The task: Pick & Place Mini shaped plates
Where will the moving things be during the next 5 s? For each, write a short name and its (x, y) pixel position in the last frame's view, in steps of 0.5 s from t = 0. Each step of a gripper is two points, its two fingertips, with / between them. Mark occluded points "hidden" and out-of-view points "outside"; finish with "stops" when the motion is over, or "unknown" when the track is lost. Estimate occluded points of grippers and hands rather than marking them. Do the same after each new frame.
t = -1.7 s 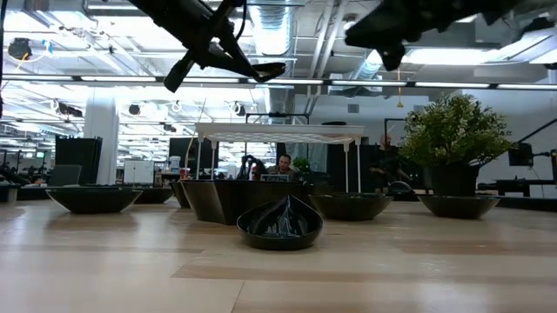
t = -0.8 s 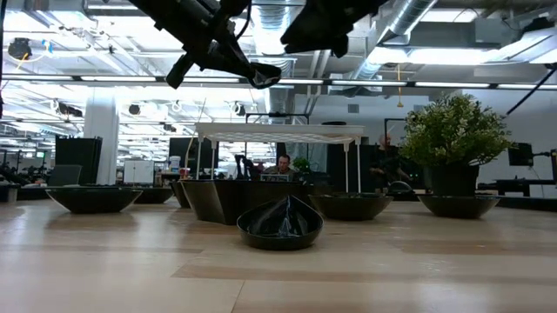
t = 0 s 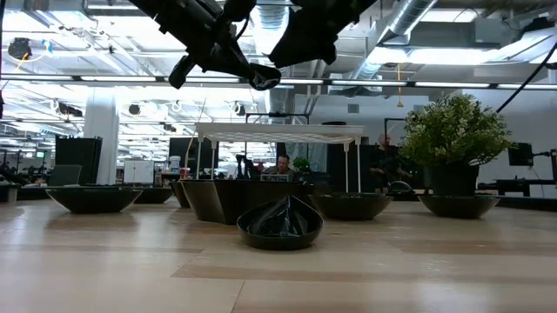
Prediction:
black teardrop mini plate: (265, 76) (267, 72) (270, 71) (273, 70) (276, 69) (282, 72) (303, 74) (323, 86) (332, 102) (333, 115) (333, 121)
robot's left gripper: (251, 108)/(251, 108) (253, 105)/(253, 105) (255, 101)/(256, 100) (256, 99)/(256, 98) (254, 101)/(260, 95) (235, 102)/(248, 89) (219, 118)/(235, 106) (218, 120)/(234, 108) (218, 118)/(234, 106) stops
robot's right gripper: (268, 59)/(273, 65) (265, 60)/(269, 66) (265, 59)/(266, 61) (267, 61)/(267, 61) (268, 63)/(268, 63) (274, 68)/(274, 68) (301, 73)/(301, 73) (322, 91)/(322, 91) (329, 106)/(329, 106) (325, 117)/(325, 117) (324, 126)/(324, 126)

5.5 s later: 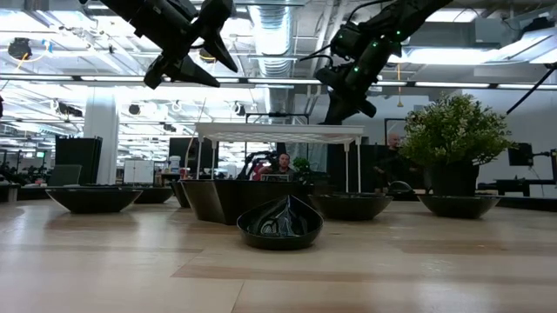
robot's left gripper: (219, 114)/(235, 102) (218, 114)/(234, 102) (218, 114)/(234, 102) (218, 114)/(234, 102) (218, 114)/(234, 102) (219, 113)/(235, 101) (230, 107)/(241, 91) (231, 83)/(237, 62) (208, 69)/(205, 42) (159, 69)/(147, 40) (154, 73)/(141, 45)
robot's right gripper: (323, 127)/(323, 128) (320, 123)/(323, 126) (323, 111)/(327, 113) (326, 109)/(329, 111) (335, 79)/(337, 83) (342, 43)/(341, 51) (349, 8)/(347, 22) outside (342, 72)/(348, 90) (305, 102)/(321, 127) (288, 133)/(315, 163)

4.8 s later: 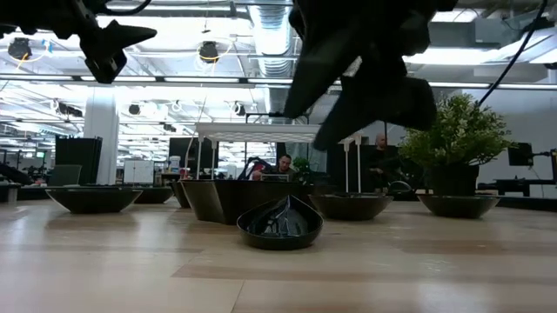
black teardrop mini plate: (280, 224) (280, 224) (280, 224) (282, 225) (284, 224) (290, 184) (297, 135) hidden hidden hidden hidden
robot's right gripper: (287, 106)/(312, 140) (289, 140)/(315, 166) (299, 194)/(326, 211) (290, 212)/(313, 225) (284, 209)/(301, 219) (290, 212)/(291, 212) (282, 164)/(282, 165) (253, 1)/(254, 1) outside outside outside

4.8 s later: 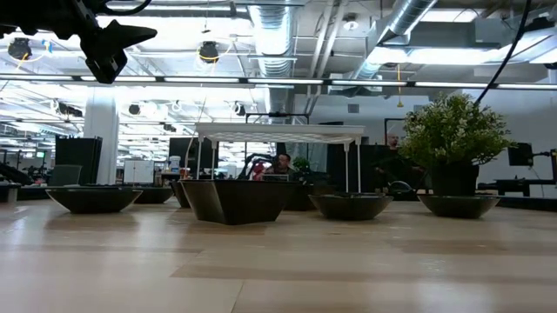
black teardrop mini plate: hidden (308, 41) (327, 60) (334, 95) (330, 111) (328, 119) stops
robot's left gripper: (154, 73)/(141, 45) (154, 73)/(141, 45) (155, 69)/(142, 40) (155, 68)/(142, 39) (156, 65)/(142, 36) (156, 62)/(143, 32) (157, 60)/(143, 29) stops
robot's right gripper: outside (287, 49)/(287, 49) (316, 67)/(316, 68) (324, 99)/(324, 99) (321, 110)/(321, 110) (317, 119)/(317, 119) (317, 120)/(317, 120) (317, 119)/(318, 121) (318, 99)/(319, 99) (303, 79)/(303, 79) (315, 63)/(315, 63)

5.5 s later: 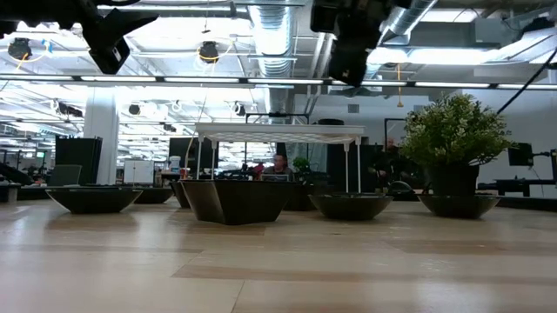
black angular mini plate: (294, 197) (294, 197) (294, 197) (294, 197) (294, 197) (294, 197) (292, 197) (288, 197) (290, 197) (292, 197) (288, 160)
robot's right gripper: (329, 72)/(329, 73) (329, 95)/(329, 95) (327, 155)/(328, 156) (317, 172)/(319, 174) (312, 171)/(317, 175) (311, 170)/(317, 175) (310, 185)/(317, 190) (306, 195)/(312, 198) (308, 196)/(311, 198) (311, 197)/(311, 197) (312, 173)/(312, 173)

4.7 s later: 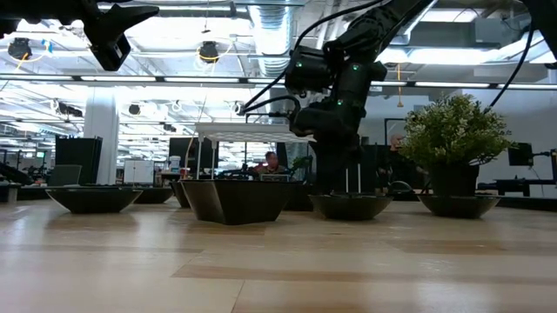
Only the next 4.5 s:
black angular mini plate: (293, 197) (284, 135) (273, 76) (275, 66) (284, 75) (280, 93) (276, 115) (277, 120) (279, 121) (281, 123)
robot's right gripper: (314, 197)/(314, 198) (310, 146)/(310, 146) (293, 75)/(293, 75) (293, 65)/(293, 65) (305, 80)/(305, 80) (298, 95)/(298, 95) (291, 118)/(291, 118) (298, 122)/(298, 122) stops

